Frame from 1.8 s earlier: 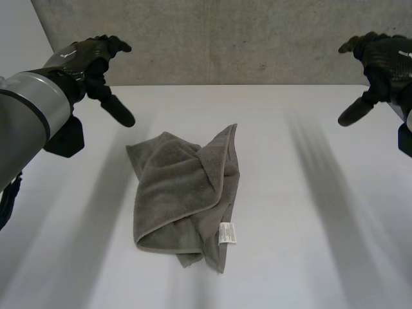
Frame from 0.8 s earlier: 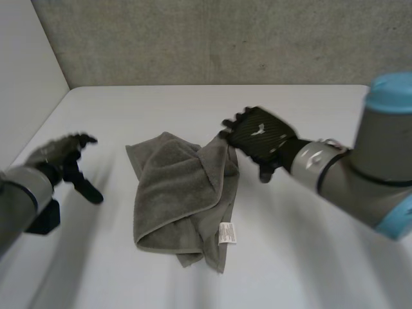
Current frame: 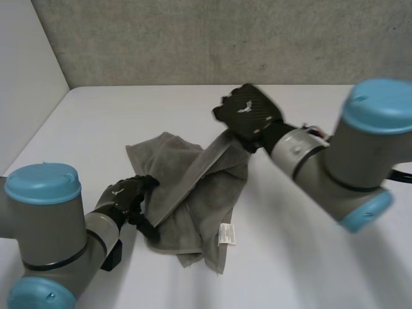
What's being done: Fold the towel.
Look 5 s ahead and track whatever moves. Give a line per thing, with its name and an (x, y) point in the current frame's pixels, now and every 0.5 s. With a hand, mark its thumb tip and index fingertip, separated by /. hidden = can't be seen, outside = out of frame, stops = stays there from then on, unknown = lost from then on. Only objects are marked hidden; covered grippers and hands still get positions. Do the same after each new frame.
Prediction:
gray towel: (191, 192) (203, 192) (181, 152) (159, 112) (146, 94) (162, 154) (205, 142) (226, 184) (213, 100) (216, 153) (220, 173)
left robot hand: (156, 239)/(158, 183) (178, 196)/(182, 185) outside outside outside (147, 92)/(153, 77) (139, 116)/(143, 105) (161, 166)/(167, 156) (151, 96)/(161, 83) (153, 184)/(165, 152) (150, 210)/(161, 181)
right robot hand: (233, 133)/(215, 116) (319, 144)/(311, 137) (311, 107)/(293, 95) (303, 70)/(276, 53) (282, 73)/(252, 46) (218, 205)/(206, 150) (275, 110)/(267, 86) (294, 147)/(281, 134) (292, 98)/(280, 83) (296, 177)/(282, 162) (314, 185)/(303, 171)

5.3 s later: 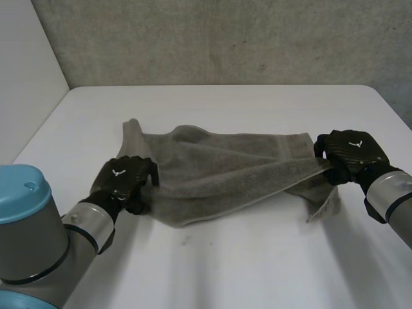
gray towel: (222, 174) (225, 171) (216, 179) (213, 185) (220, 186) (227, 186) (226, 187) (225, 188) (225, 188) (225, 174) (229, 120)
left robot hand: (147, 210)/(156, 185) (140, 191)/(147, 168) (136, 172)/(140, 160) (133, 179)/(138, 165) (129, 199)/(137, 181) (126, 220)/(136, 196) (123, 213)/(132, 193) (120, 207)/(127, 191) (118, 202)/(123, 188) (105, 173)/(112, 158) (62, 58)/(72, 42)
right robot hand: (326, 173)/(318, 158) (323, 179)/(314, 162) (322, 178)/(314, 161) (322, 180)/(313, 163) (320, 185)/(310, 168) (318, 191)/(308, 173) (316, 193)/(306, 175) (315, 195)/(304, 177) (314, 195)/(304, 178) (334, 159)/(322, 141) (395, 28)/(381, 12)

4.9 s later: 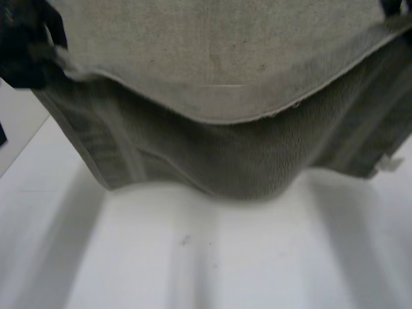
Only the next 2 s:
gray towel: (229, 124) (229, 103) (224, 127) (220, 152) (217, 166)
left robot hand: (53, 66)/(64, 49) (97, 26)/(101, 13) (92, 77)/(95, 64) (88, 128)/(90, 115) (86, 158)/(86, 146)
right robot hand: (406, 33)/(391, 15) (351, 8)/(338, 0) (337, 93)/(326, 72) (323, 179)/(314, 145) (314, 230)/(307, 188)

